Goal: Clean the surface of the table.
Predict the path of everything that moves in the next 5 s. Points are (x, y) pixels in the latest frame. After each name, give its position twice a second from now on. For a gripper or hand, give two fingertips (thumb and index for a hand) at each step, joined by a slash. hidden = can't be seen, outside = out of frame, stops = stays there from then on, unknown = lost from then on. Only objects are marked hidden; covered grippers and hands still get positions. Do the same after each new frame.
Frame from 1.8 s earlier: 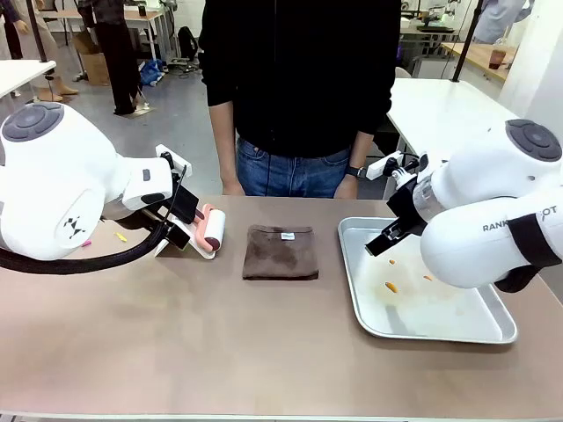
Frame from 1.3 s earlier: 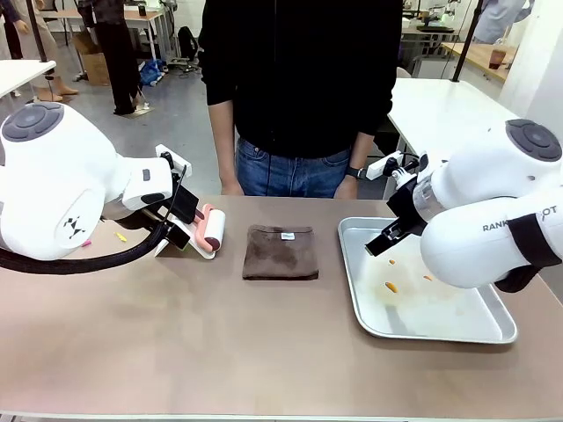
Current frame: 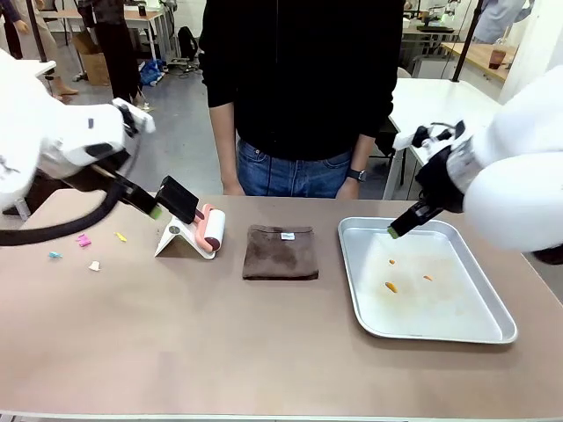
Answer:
hand on the left: (245, 201)/(238, 212) (246, 201)/(239, 212) (252, 201)/(245, 212) (257, 201)/(250, 212) (252, 200)/(245, 211) (246, 200)/(239, 211) (241, 200)/(234, 211) stops
robot's left gripper: (153, 214)/(122, 196) (90, 203)/(64, 196) (31, 177)/(22, 201) outside outside outside (12, 145)/(9, 182) (101, 117)/(79, 151) (171, 149)/(133, 160) (173, 170)/(136, 180) (176, 169)/(140, 179)
robot's right gripper: (425, 214)/(394, 232) (475, 219)/(446, 217) (546, 216)/(547, 186) outside outside outside (534, 197)/(534, 162) (431, 187)/(407, 171) (351, 203)/(315, 201) (348, 208)/(311, 208) (344, 211)/(307, 211)

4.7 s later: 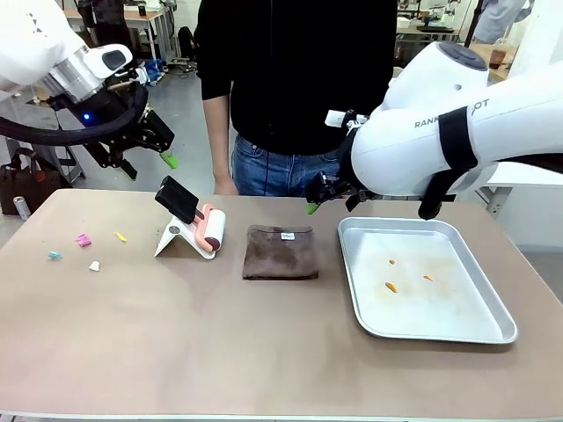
robot's left gripper: (175, 168)/(139, 178) (177, 177)/(140, 187) (178, 186)/(142, 197) (186, 192)/(151, 206) (185, 192)/(154, 210) (181, 191)/(153, 213) (176, 193)/(152, 216) (178, 185)/(156, 208) (178, 184)/(157, 207) (178, 184)/(157, 207) (175, 197)/(171, 201)
robot's right gripper: (346, 209)/(309, 209) (342, 219)/(305, 220) (328, 232)/(293, 232) (322, 238)/(287, 237) (321, 242)/(286, 240) (320, 248)/(284, 246) (318, 252)/(282, 249) (321, 254)/(284, 252) (321, 254)/(284, 253) (319, 254)/(285, 254) (313, 256)/(289, 256)

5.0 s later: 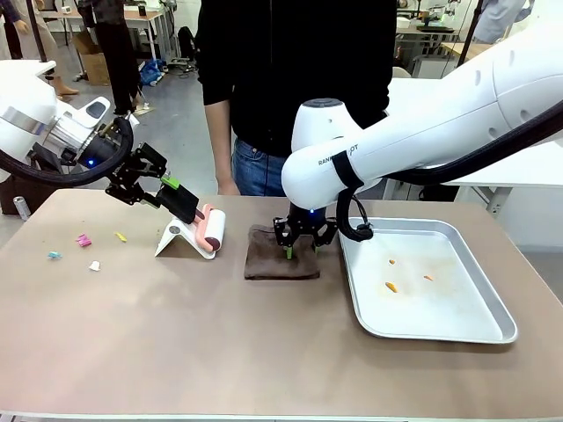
pink lint roller with black handle: (194, 216) (194, 215) (191, 214) (187, 200) (176, 177) (143, 163) (75, 181) (33, 198) (25, 203) (22, 207) (21, 209)
brown cloth: (281, 253) (284, 253) (284, 253) (284, 248) (280, 234) (323, 238) (394, 226) (479, 209) (497, 210) (498, 216) (498, 220)
robot's left gripper: (175, 197)/(171, 201) (177, 196)/(170, 203) (173, 196)/(168, 201) (165, 190)/(160, 196) (148, 160)/(146, 168) (110, 149)/(112, 159) (30, 167)/(34, 179) outside outside stops
robot's right gripper: (313, 256)/(289, 256) (302, 256)/(297, 256) (301, 256)/(298, 256) (299, 250)/(296, 250) (285, 223)/(283, 221) (330, 227)/(329, 225) (404, 211)/(406, 208) (505, 186)/(507, 183) (513, 207)/(515, 204) stops

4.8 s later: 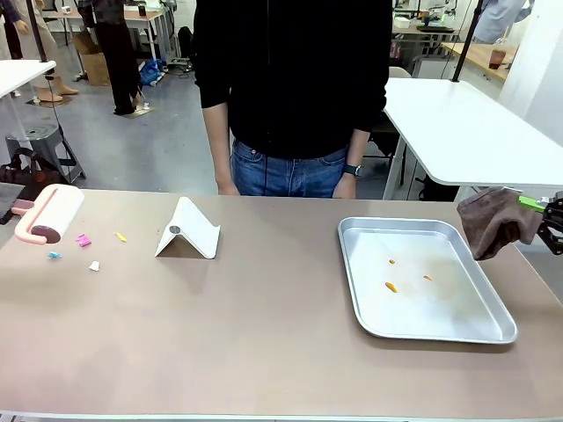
brown cloth: (498, 220) (498, 220) (498, 220) (494, 222) (486, 224) (479, 229) (472, 238) (465, 247) (447, 256) (425, 264) (404, 270)
hand on the left: (240, 204)/(233, 215) (240, 204)/(233, 215) (239, 204)/(232, 215) (239, 204)/(232, 214) (238, 203)/(231, 214) (237, 203)/(230, 214) (237, 203)/(230, 214) (236, 203)/(229, 214) (235, 203)/(228, 214) (230, 203)/(224, 213) (222, 202)/(217, 213)
hand on the right: (332, 200)/(339, 210) (340, 190)/(357, 208) (349, 181)/(375, 205) (352, 176)/(381, 204) (351, 176)/(379, 204) (350, 175)/(378, 204) (349, 175)/(377, 204) (348, 174)/(377, 203) (344, 172)/(366, 196) (330, 166)/(326, 175) (337, 199)/(345, 209)
robot's right gripper: (515, 206)/(517, 202) (515, 206)/(517, 202) (515, 206)/(517, 202) (515, 206)/(517, 202) (514, 207)/(516, 203) (472, 215)/(472, 212) (451, 223)/(449, 221) (469, 238)/(467, 237) (447, 253)/(445, 252) (419, 268)/(417, 267) (392, 275)/(389, 274)

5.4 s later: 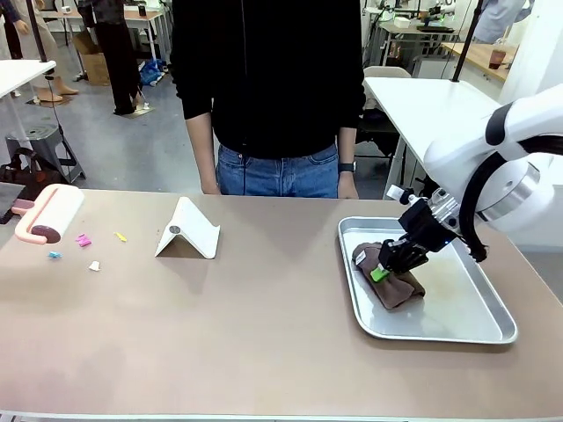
brown cloth: (387, 275) (398, 271) (409, 268) (424, 264) (443, 258) (461, 242) (491, 230) (507, 232) (511, 233) stops
hand on the left: (222, 202)/(216, 213) (233, 202)/(227, 212) (245, 202)/(238, 212) (254, 202)/(247, 212) (255, 203)/(248, 213) (254, 203)/(247, 213) (251, 202)/(244, 212) (248, 200)/(241, 210) (246, 199)/(239, 210) stops
hand on the right: (339, 201)/(346, 211) (342, 201)/(349, 211) (344, 201)/(351, 212) (348, 202)/(355, 212) (351, 203)/(358, 214) (351, 203)/(358, 213) (350, 201)/(357, 212) stops
robot's right gripper: (376, 279)/(374, 279) (378, 282)/(376, 282) (388, 277)/(386, 276) (421, 269)/(418, 269) (448, 262)/(445, 261) (461, 227)/(461, 224) (520, 203)/(522, 200) (525, 216)/(527, 212) stops

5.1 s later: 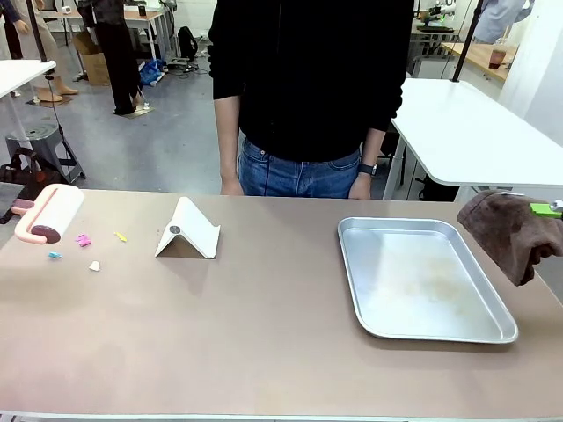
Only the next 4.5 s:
pink lint roller with black handle: (21, 209) (21, 220) (19, 228) (16, 232) (13, 237) (27, 236) (51, 232) (74, 228) (93, 223) (101, 213)
pink paper scrap: (84, 240) (84, 240) (84, 240) (84, 240) (84, 240) hidden hidden hidden (139, 221) (140, 213)
robot's left gripper: outside outside outside outside outside outside (10, 227)/(6, 234) (42, 220)/(38, 227) (66, 213)/(62, 221) (78, 203)/(74, 211)

